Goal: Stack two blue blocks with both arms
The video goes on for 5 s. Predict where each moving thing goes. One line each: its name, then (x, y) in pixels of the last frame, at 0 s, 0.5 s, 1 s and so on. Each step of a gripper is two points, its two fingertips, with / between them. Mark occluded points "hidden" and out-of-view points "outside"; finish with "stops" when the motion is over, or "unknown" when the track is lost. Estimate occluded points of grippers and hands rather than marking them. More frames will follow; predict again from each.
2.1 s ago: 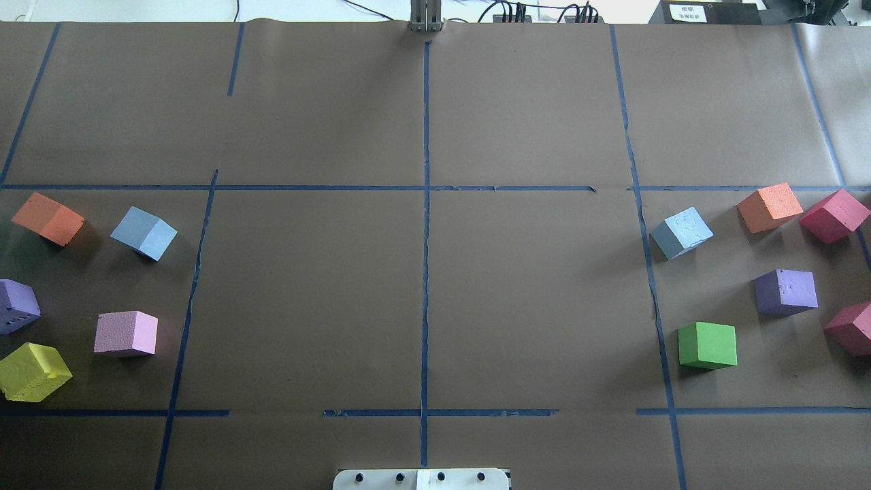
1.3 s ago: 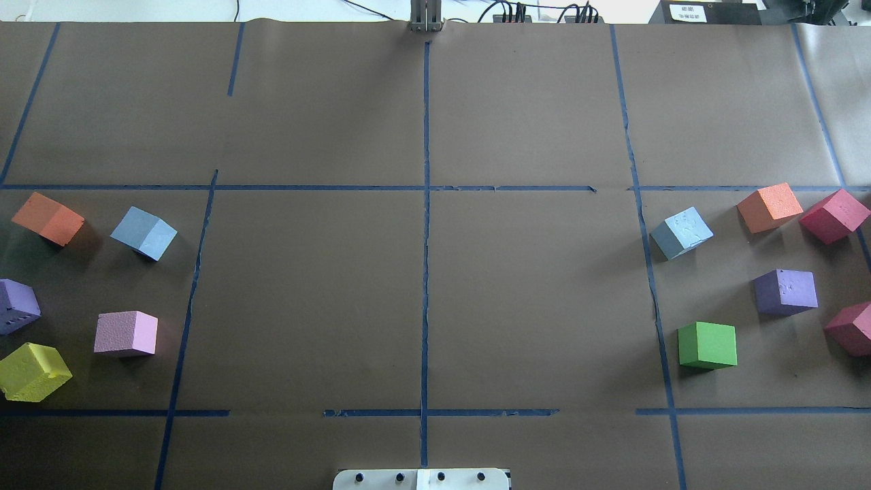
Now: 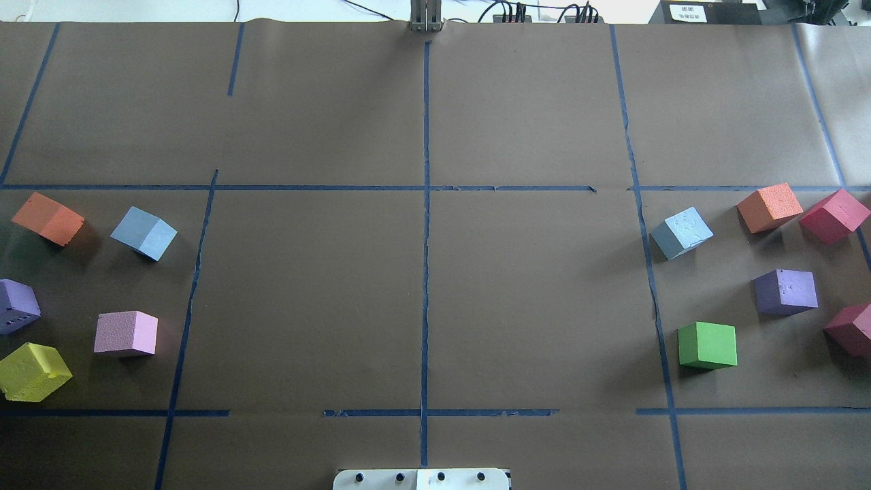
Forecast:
light blue block: (682, 233) (682, 233) (682, 233) (682, 233) (682, 233) (682, 233) (683, 229) (670, 215) (604, 194) (489, 208) (437, 222)
robot's right gripper: outside (800, 173)/(846, 157) (734, 199)/(776, 180) (687, 219)/(729, 202) (670, 230)/(711, 213) (661, 243)/(700, 226) (661, 242)/(693, 229) (665, 220)/(693, 210) (584, 194)/(616, 189) (458, 205)/(490, 208) (423, 219)/(454, 223)

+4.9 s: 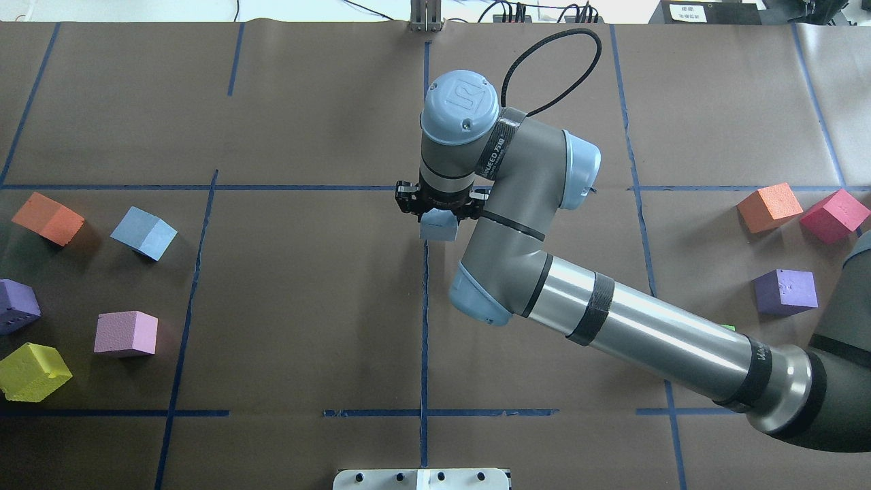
light blue block: (438, 220) (432, 227) (427, 234) (422, 240) stops
light blue block: (143, 233) (143, 233) (143, 233) (143, 233) (143, 233) (143, 233) (143, 233) (143, 233) (143, 233) (145, 235) (154, 210)
robot's left gripper: outside outside outside outside outside (27, 182)/(72, 207) (93, 200)/(134, 222) (116, 217)/(154, 240) (135, 222)/(172, 243) (144, 227)/(167, 239) (151, 203)/(177, 214)
robot's right gripper: (424, 217)/(456, 220) (416, 233)/(447, 237) (410, 237)/(440, 240) (399, 236)/(446, 241) (398, 221)/(448, 227) (417, 188)/(472, 197) (501, 167)/(564, 169) (568, 144)/(634, 142) (610, 132)/(676, 127) (632, 124)/(698, 118) (693, 136)/(757, 125)

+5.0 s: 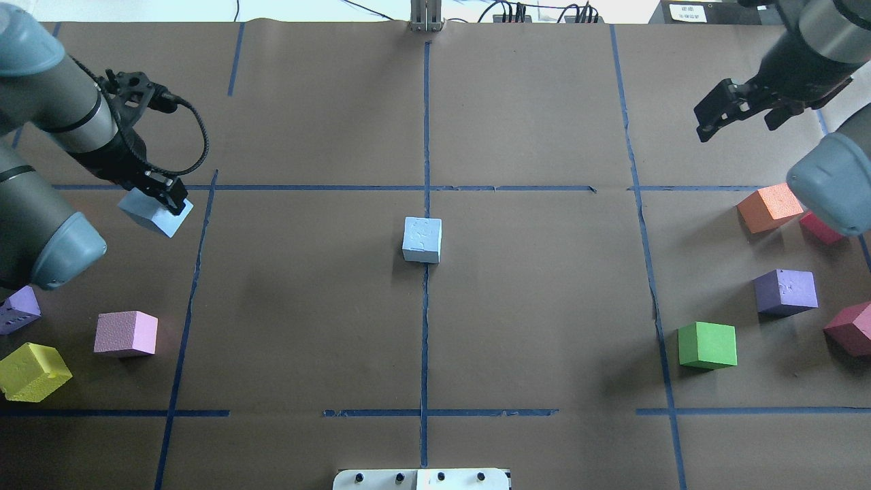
light blue block: (155, 208) (273, 197) (368, 199) (404, 215) (420, 218) (419, 220) (418, 222) stops
robot's left gripper: (155, 200)/(182, 210) (256, 176)/(289, 182) (362, 195)/(396, 199) (400, 210)/(431, 214) (412, 213)/(442, 216) (408, 215)/(438, 217) (406, 216)/(436, 218) (406, 220)/(436, 222) (404, 224)/(434, 226) (394, 220)/(445, 223) (390, 203)/(445, 206)
robot's right gripper: (702, 137)/(765, 126) (820, 152)/outside outside outside outside outside outside outside stops

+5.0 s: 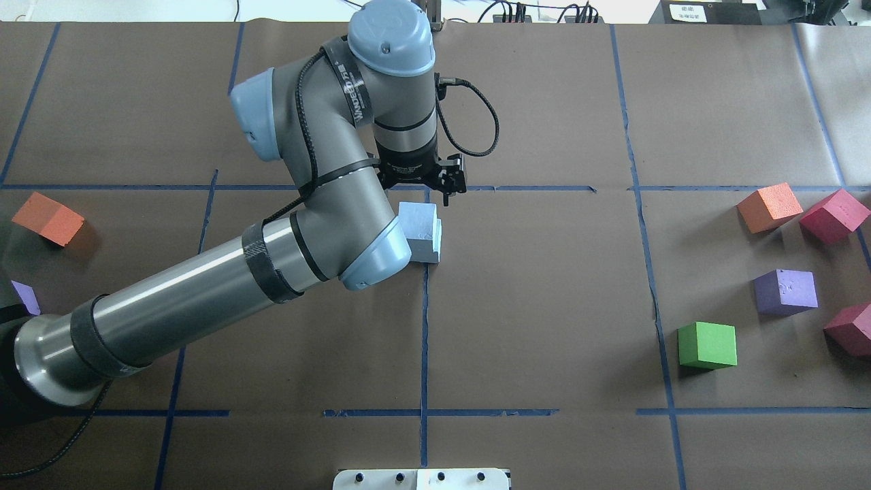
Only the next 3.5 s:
robot's left gripper: (388, 201)/(444, 203) (313, 191)/(376, 193) (147, 166)/(211, 176) outside/(21, 143) outside outside outside outside

